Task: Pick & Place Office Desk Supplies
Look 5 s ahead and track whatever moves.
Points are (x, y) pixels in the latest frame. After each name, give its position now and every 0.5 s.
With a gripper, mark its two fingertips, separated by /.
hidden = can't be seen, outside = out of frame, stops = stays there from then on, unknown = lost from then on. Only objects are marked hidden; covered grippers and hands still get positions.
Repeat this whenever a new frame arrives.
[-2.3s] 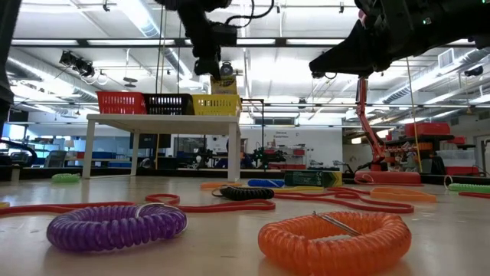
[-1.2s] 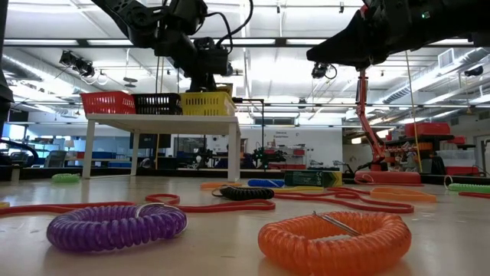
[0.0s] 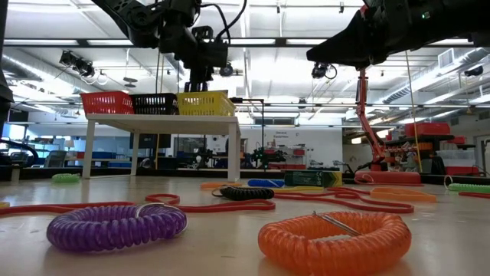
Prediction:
robot's left gripper: (212, 70)/(211, 77) (208, 45)/(209, 49) (146, 71)/(146, 71) (135, 101)/(135, 101) (145, 104)/(145, 104) (141, 105)/(141, 105) (145, 104)/(146, 104) (138, 103)/(139, 103) (158, 59)/(158, 59) (182, 32)/(182, 31) (210, 70)/(210, 68)
robot's right gripper: (308, 55)/(308, 55) (308, 56)/(308, 56) (308, 55)/(308, 55) (308, 55)/(308, 55) (308, 55)/(308, 55) (308, 55)/(308, 55) (308, 55)/(308, 55) (308, 55)/(308, 55) (310, 60)/(310, 61) (336, 113)/(336, 113) (411, 187)/(408, 187)

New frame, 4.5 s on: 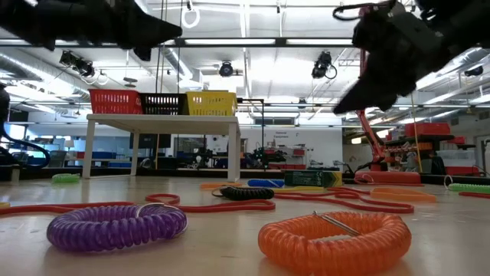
orange rubber band: (403, 195) (403, 195) (409, 192) (403, 195) (403, 195) (403, 194) (394, 181) (339, 136) (313, 102) (302, 81) (271, 64)
robot's left gripper: (182, 32)/(182, 31) (210, 70)/(210, 68) (252, 85)/(252, 78) (272, 104)/(275, 96) (270, 106)/(270, 105) (264, 117)/(265, 115) (266, 115)/(268, 109) (281, 94)/(285, 79) (285, 87)/(295, 67) (289, 81)/(294, 74) (272, 60)/(272, 59)
robot's right gripper: (336, 113)/(336, 113) (411, 187)/(408, 187) (383, 166)/(383, 165) (382, 157)/(382, 156) (392, 185)/(392, 184) (397, 195)/(395, 194) (390, 173)/(390, 173) (329, 117)/(329, 117) (307, 86)/(307, 86) (300, 71)/(300, 71) (305, 47)/(310, 51)

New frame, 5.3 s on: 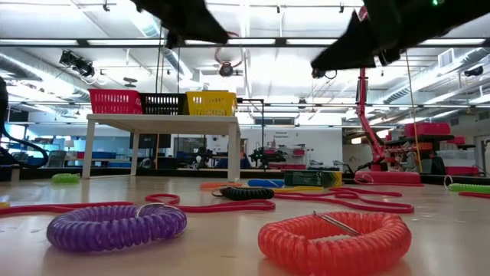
orange rubber band: (229, 51) (153, 61) (127, 94) hidden hidden hidden hidden hidden hidden hidden hidden
green coil keychain: (469, 187) (469, 187) (469, 187) (469, 187) (469, 187) (469, 187) (469, 187) (469, 187) (465, 187) (377, 130) (306, 47)
robot's left gripper: (227, 39)/(227, 39) (156, 49)/(156, 49) (132, 85)/(132, 85) (124, 91)/(132, 91) (144, 66)/(145, 64) (175, 54)/(175, 53) (199, 68)/(199, 68) (235, 91)/(235, 91) (236, 90)/(236, 89) (237, 89)/(237, 86) (274, 44)/(272, 26)
robot's right gripper: (313, 66)/(317, 68) (314, 77)/(315, 77) (314, 77)/(314, 77) (313, 78)/(314, 78) (310, 86)/(311, 87) (301, 102)/(302, 102) (361, 133)/(362, 134) (448, 174)/(457, 170) (457, 194)/(464, 190) (374, 146)/(375, 146) (305, 10)/(304, 12)

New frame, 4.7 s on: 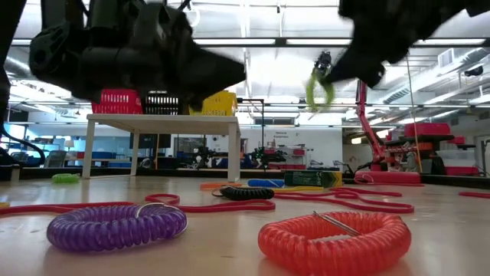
green coil keychain: (319, 91) (298, 17) (295, 8) (270, 28) (192, 44) (165, 91) hidden hidden hidden hidden hidden
robot's left gripper: (246, 73)/(243, 64) (287, 22)/outside outside (268, 39)/(268, 38) (181, 41)/(182, 41) (168, 87)/(169, 87) (169, 95)/(174, 95) (197, 47)/(197, 46) (212, 73)/(211, 70) (226, 142)/(227, 141) (227, 183)/(229, 187)
robot's right gripper: (320, 80)/(319, 81) outside outside outside (319, 26)/(317, 30) (318, 27)/(318, 28) (318, 29)/(317, 29) (307, 57)/(307, 57) (296, 100)/(296, 100) (335, 134)/(335, 134) (342, 125)/(342, 125)

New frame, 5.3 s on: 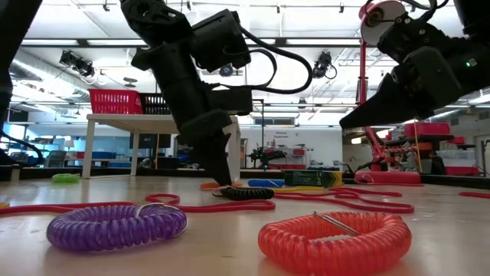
orange rubber band: (220, 186) (224, 186) (220, 173) (190, 111) (159, 48) (144, 71) (129, 94) hidden hidden hidden hidden
robot's left gripper: (227, 186)/(228, 188) (234, 182)/(238, 182) (238, 184)/(238, 184) (212, 110)/(212, 110) (165, 35)/(165, 35) (144, 57)/(144, 57) (134, 84)/(134, 84) (131, 84)/(138, 84) (182, 42)/(183, 39) (234, 43)/(235, 39) (242, 93)/(241, 89)

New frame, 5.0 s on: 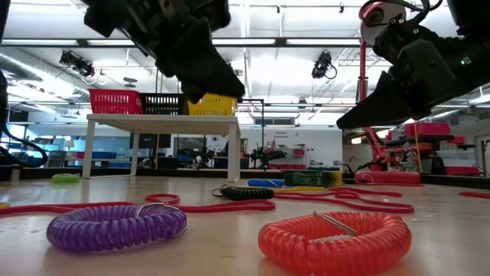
blue coil keychain: (266, 183) (266, 183) (266, 183) (266, 183) (266, 183) (263, 183) (245, 172) (204, 74) (182, 88) hidden hidden
robot's left gripper: (242, 93)/(241, 89) (227, 130)/(223, 124) (72, 111)/(71, 110) (177, 145)/(176, 143) (265, 169)/(267, 170) (260, 183)/(259, 185) (239, 172)/(239, 172) (201, 56)/(200, 56) (173, 75)/(174, 75) (169, 99)/(173, 98) (193, 63)/(194, 61)

